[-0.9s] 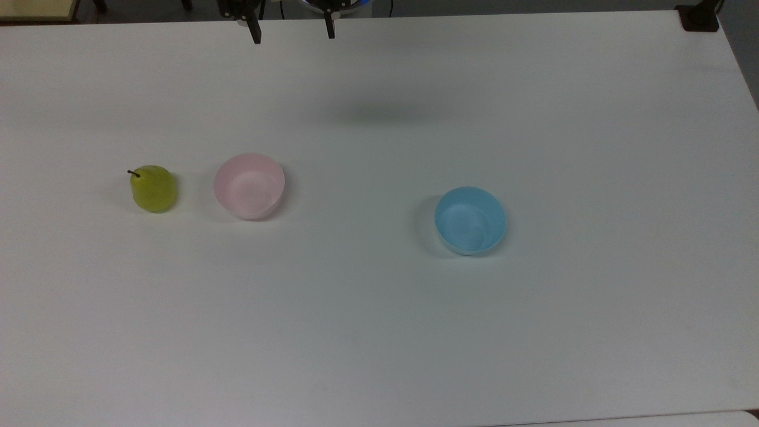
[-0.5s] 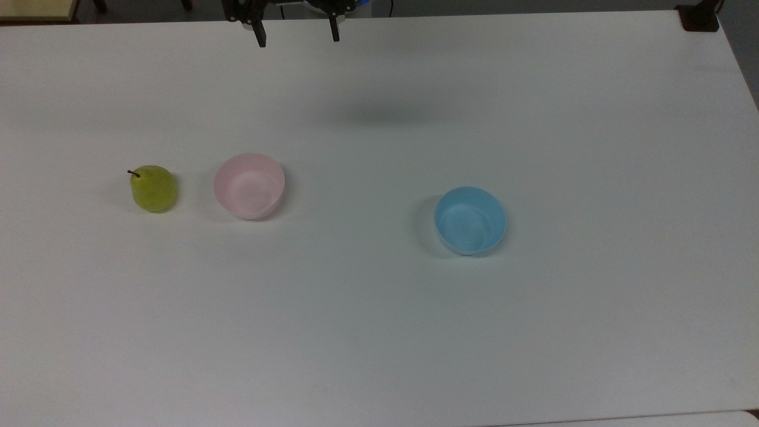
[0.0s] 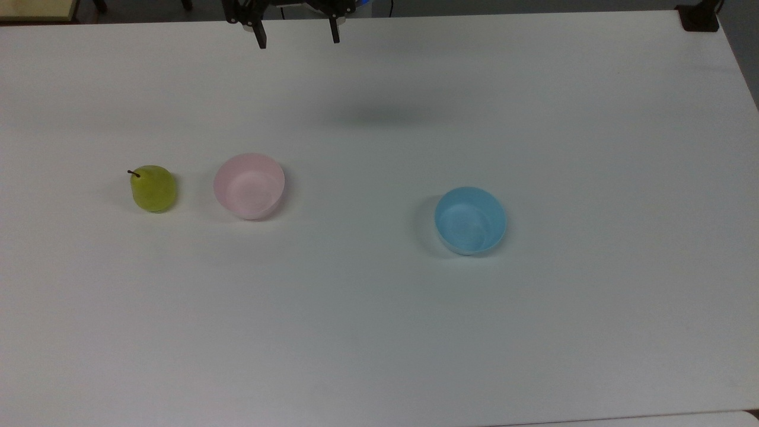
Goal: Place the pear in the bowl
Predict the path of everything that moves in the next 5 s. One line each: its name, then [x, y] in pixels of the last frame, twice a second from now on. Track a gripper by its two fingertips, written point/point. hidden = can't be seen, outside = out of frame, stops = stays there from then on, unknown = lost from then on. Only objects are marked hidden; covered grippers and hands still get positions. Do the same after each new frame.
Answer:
green pear: [154, 189] [154, 189] [154, 189] [154, 189] [154, 189] [154, 189] [150, 188] [133, 179] [124, 143] [157, 124] [215, 131]
gripper: [265, 42]/[331, 36] [255, 46]/[321, 37] [176, 52]/[242, 42] [117, 93]/[181, 90] [112, 155]/[170, 153] [114, 181]/[170, 180] [132, 188]/[167, 187] [117, 184]/[153, 183] [102, 136]/[142, 135] [132, 119]/[175, 116] [194, 126]/[234, 122]

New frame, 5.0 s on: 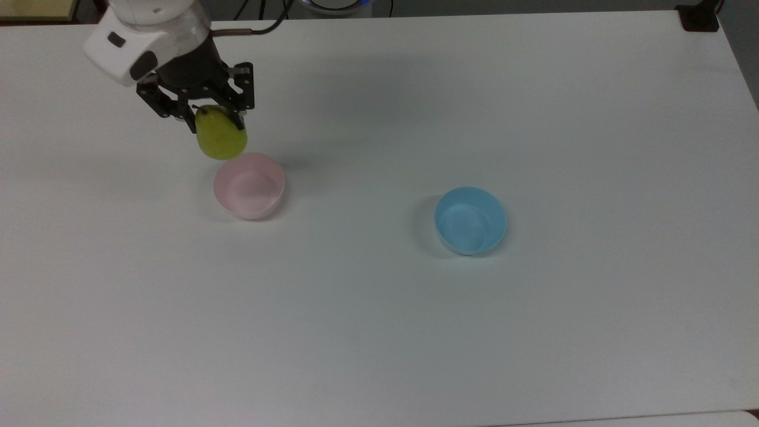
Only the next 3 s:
green pear: [221, 132] [236, 156] [243, 168] [244, 178] stops
gripper: [198, 128]/[238, 124] [215, 155]/[251, 151] [224, 166]/[259, 162] [225, 179]/[259, 176] [226, 183]/[261, 181] [214, 178]/[267, 179] [192, 131]/[252, 133]

